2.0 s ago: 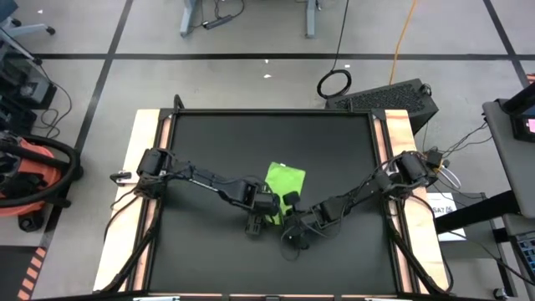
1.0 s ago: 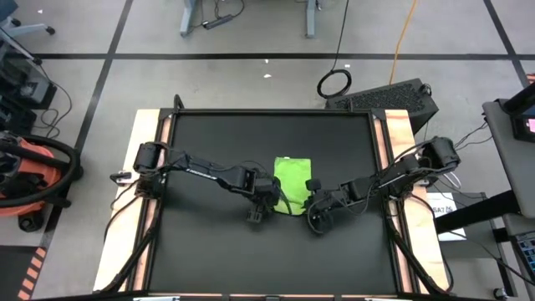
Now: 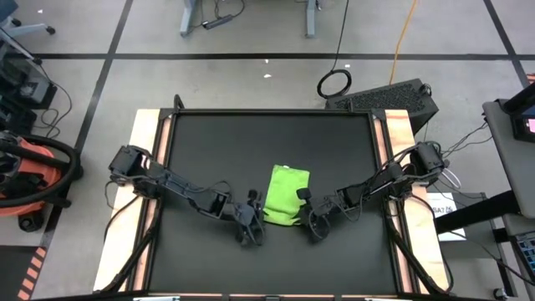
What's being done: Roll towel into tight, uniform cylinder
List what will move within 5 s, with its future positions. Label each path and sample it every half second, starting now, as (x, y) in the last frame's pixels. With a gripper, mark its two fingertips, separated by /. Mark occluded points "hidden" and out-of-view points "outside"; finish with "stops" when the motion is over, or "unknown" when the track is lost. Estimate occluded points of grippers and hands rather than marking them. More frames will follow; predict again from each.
green towel: (286, 196) (287, 195) (285, 201) (284, 209) (282, 214) (280, 213) (279, 214) (279, 216) (280, 215) (281, 212) (282, 211)
right gripper: (293, 223)/(295, 217) (293, 223)/(294, 217) (295, 222)/(296, 218) (298, 221)/(299, 218) (299, 225)/(298, 221) (296, 236)/(294, 226) (294, 242)/(291, 231) (294, 241)/(293, 233) (295, 237)/(295, 232) (296, 232)/(297, 228) (295, 232)/(297, 225)

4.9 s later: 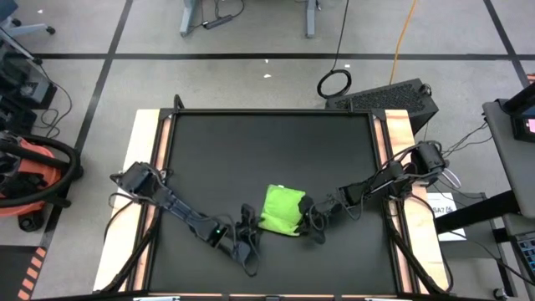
green towel: (282, 211) (283, 212) (285, 215) (288, 221) (289, 221) (290, 218) (287, 217) (283, 220) stops
left gripper: (263, 220)/(262, 218) (267, 221)/(266, 219) (270, 232)/(269, 229) (272, 235)/(272, 233) (271, 231)/(272, 229) (273, 227)/(273, 224) (271, 229)/(273, 227) (268, 236)/(270, 233) (267, 237)/(270, 229) (267, 237)/(269, 224) (271, 233)/(268, 230)
right gripper: (295, 232)/(297, 225) (295, 232)/(297, 225) (298, 230)/(299, 227) (305, 229)/(305, 222) (307, 242)/(305, 229) (302, 248)/(300, 232) (299, 238)/(299, 227) (298, 233)/(297, 230) stops

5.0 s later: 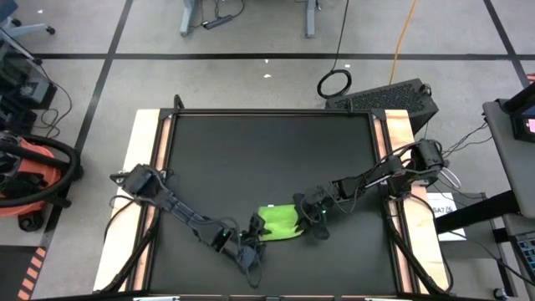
left gripper: (271, 233)/(268, 230) (270, 222)/(268, 221) (272, 227)/(271, 225) (273, 231)/(273, 228) (274, 232)/(274, 230) (274, 229)/(275, 227) (274, 226)/(276, 224) (272, 228)/(274, 220) (270, 230)/(271, 216) (270, 225)/(270, 214) (272, 216)/(270, 213)

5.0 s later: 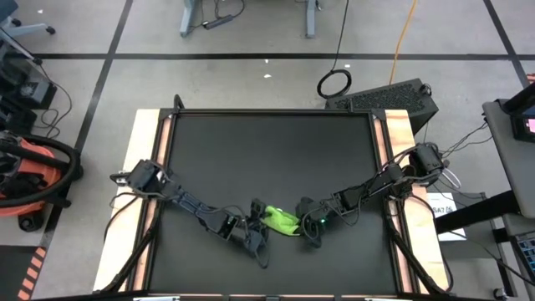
green towel: (280, 221) (283, 222) (287, 225) (283, 227) (282, 227) (281, 227) (281, 228) (282, 228) (282, 225) (278, 208) (281, 212)
left gripper: (272, 216)/(270, 213) (273, 220)/(272, 217) (270, 222)/(271, 220) (264, 224)/(266, 221) (264, 224)/(266, 221) (263, 224)/(265, 221) (266, 226)/(268, 223) (269, 228)/(271, 226) (272, 227)/(274, 224) (274, 210)/(276, 207) (272, 210)/(273, 206)
right gripper: (294, 232)/(296, 225) (295, 234)/(297, 227) (302, 235)/(300, 221) (304, 240)/(296, 227) (294, 242)/(290, 228) (293, 237)/(292, 233) (293, 236)/(292, 233) (293, 235)/(292, 233) (294, 231)/(293, 228) (295, 210)/(295, 207) (300, 212)/(299, 205)

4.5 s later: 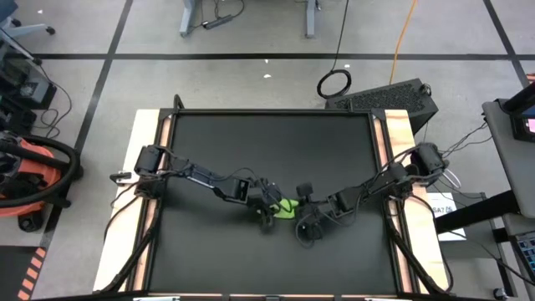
green towel: (278, 208) (281, 212) (283, 216) (284, 218) (283, 218) (283, 217) (281, 221) (283, 217) (286, 212) (288, 210) (289, 209)
right gripper: (295, 210)/(295, 207) (300, 212)/(299, 205) (305, 214)/(303, 203) (308, 217)/(306, 206) (304, 219)/(304, 208) (303, 216)/(303, 208) (299, 222)/(300, 219) (300, 221)/(301, 218) (303, 221)/(304, 215) (306, 223)/(307, 214) (313, 226)/(311, 215)

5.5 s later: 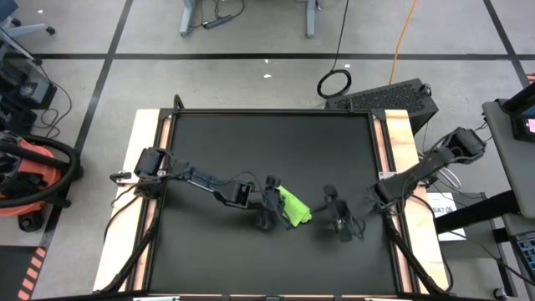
left gripper: (284, 201)/(283, 197) (285, 200)/(283, 196) (283, 202)/(281, 198) (281, 204)/(280, 200) (278, 206)/(278, 202) (277, 207)/(276, 201) (277, 213)/(273, 200) (254, 194)/(255, 181) (227, 190)/(224, 179) (217, 185)/(217, 175) (217, 185)/(216, 175)
right gripper: (317, 223)/(312, 212) (304, 227)/(301, 213) (304, 223)/(301, 213) (304, 220)/(302, 212) (304, 217)/(302, 212) (300, 215)/(298, 208) (306, 221)/(301, 205) (323, 207)/(318, 189) (345, 192)/(342, 179) (339, 195)/(338, 181) (338, 194)/(337, 181)

